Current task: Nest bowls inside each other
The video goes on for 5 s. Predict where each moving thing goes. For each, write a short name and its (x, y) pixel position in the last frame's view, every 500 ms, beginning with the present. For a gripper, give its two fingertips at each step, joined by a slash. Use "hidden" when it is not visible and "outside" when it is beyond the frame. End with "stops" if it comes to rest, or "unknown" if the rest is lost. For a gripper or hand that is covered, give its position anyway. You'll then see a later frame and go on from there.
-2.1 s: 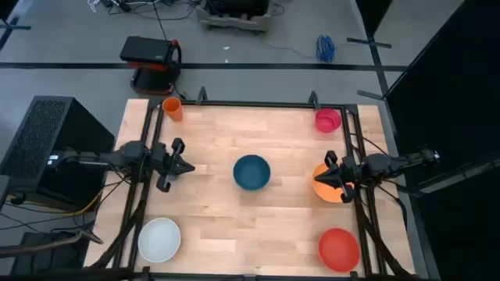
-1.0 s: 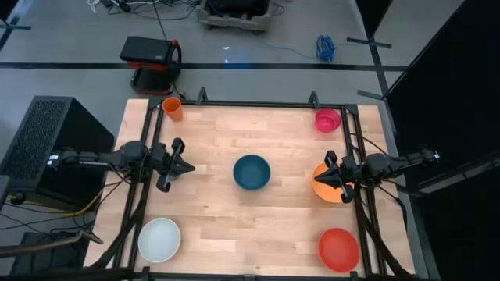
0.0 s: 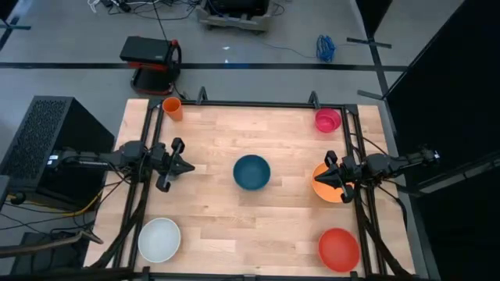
robot's right gripper: (315, 179)/(315, 179) (315, 179)/(315, 179) (315, 179)/(315, 179) (315, 177)/(315, 177) (313, 171)/(313, 171) (317, 164)/(317, 164) (319, 165)/(319, 165) (316, 176)/(317, 173) (317, 184)/(321, 174) (315, 185)/(322, 176) (311, 189)/(317, 181)

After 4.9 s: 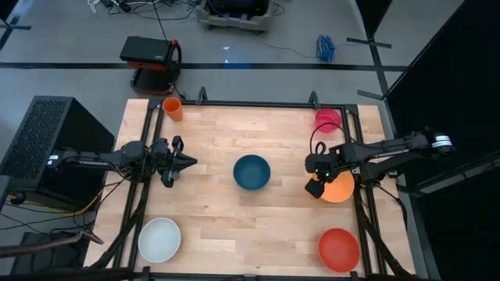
orange bowl: (333, 182) (334, 181) (332, 176) (321, 170) (306, 169) (297, 170) (288, 172) (281, 173) (278, 172) stops
teal bowl: (252, 172) (252, 172) (252, 172) (252, 172) (252, 172) (248, 171) (244, 171) (241, 170) (239, 170) stops
robot's right gripper: (311, 189)/(318, 180) (311, 190)/(317, 183) (312, 187)/(313, 186) (305, 186)/(305, 186) (295, 184)/(295, 184) (285, 191)/(285, 191) (277, 197)/(277, 197) (270, 187)/(270, 187) (269, 187)/(269, 187) (266, 186)/(266, 186) (265, 190)/(268, 186)

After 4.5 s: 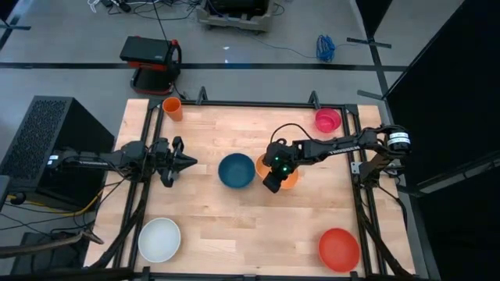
teal bowl: (237, 170) (236, 171) (235, 171) (235, 171) (235, 171) (235, 171) (235, 171) (235, 171) (234, 169) (231, 163) (234, 157)
robot's left gripper: (197, 162)/(197, 163) (197, 162)/(197, 163) (197, 161)/(197, 161) (196, 159)/(196, 159) (206, 167)/(206, 167) (216, 172)/(215, 172) (220, 170)/(217, 178) (225, 169)/(217, 185) (226, 175)/(219, 186) (225, 178)/(223, 180) (229, 175)/(229, 175)
robot's right gripper: (266, 186)/(266, 186) (265, 190)/(268, 186) (260, 188)/(264, 182) (260, 173)/(263, 167) (271, 150)/(274, 144) (277, 143)/(281, 137) (280, 144)/(284, 138) stops

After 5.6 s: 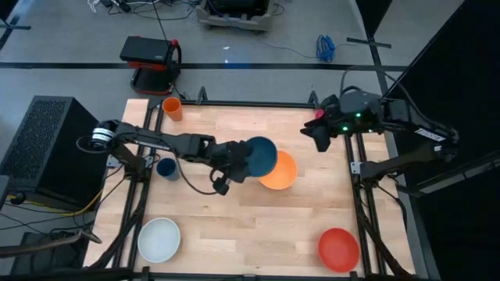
teal bowl: (258, 156) (273, 160) (277, 165) (277, 169) stops
robot's left gripper: (249, 174)/(249, 174) (263, 177)/(263, 177) (266, 180)/(266, 180) (268, 182)/(268, 183) (268, 180)/(268, 180) (276, 173)/(272, 181) (290, 157)/(283, 172) (277, 164)/(270, 177) (286, 146)/(281, 160) (288, 141)/(285, 152) (297, 116)/(298, 125)
robot's right gripper: (302, 131)/(305, 126) (310, 130)/(313, 125) (318, 130)/(320, 126) (318, 132)/(321, 127) (318, 134)/(321, 129) (320, 136)/(322, 130) (325, 139)/(328, 134) (334, 145)/(336, 140) stops

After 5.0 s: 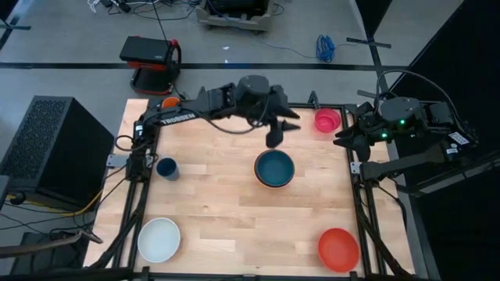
robot's left gripper: (297, 116)/(298, 125) (281, 91)/(282, 96) (287, 87)/(288, 90) (259, 115)/(259, 116) (216, 145)/(216, 147) (182, 181)/(181, 185) (158, 193)/(155, 201) (165, 200)/(160, 212) (165, 216)/(158, 229) (166, 227)/(160, 239) (164, 234)/(164, 234)
robot's right gripper: (333, 142)/(335, 137) (333, 141)/(335, 136) (333, 139)/(335, 134) (333, 139)/(335, 134) (332, 136)/(335, 131) (329, 134)/(332, 129) stops

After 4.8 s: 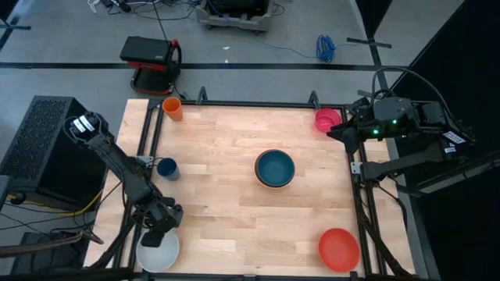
orange bowl: (274, 169) (274, 169) (274, 169) (274, 169) (274, 169) (274, 169) (274, 169) (274, 169) (270, 171) (262, 171) (252, 170)
teal bowl: (275, 169) (275, 169) (275, 169) (275, 169) (275, 169) (275, 169) (275, 169) (275, 169) (270, 169) (262, 169) (252, 168)
white bowl: (158, 249) (187, 228) (216, 207) (251, 170) (270, 155) (269, 153) (272, 158) (272, 164) (269, 166) (261, 166) (252, 165)
robot's left gripper: (165, 231)/(163, 236) (167, 233)/(167, 233) (221, 190)/(221, 190) (251, 152)/(251, 152) (269, 136)/(269, 136) (266, 137)/(266, 137) (270, 146)/(270, 146) (271, 150)/(271, 150) (264, 153)/(264, 153) (254, 154)/(254, 154) (246, 152)/(246, 152)
robot's right gripper: (327, 134)/(330, 130) (327, 134)/(330, 130) (327, 134)/(330, 130) (329, 135)/(332, 131) (334, 135)/(336, 131) (338, 136)/(340, 131) stops

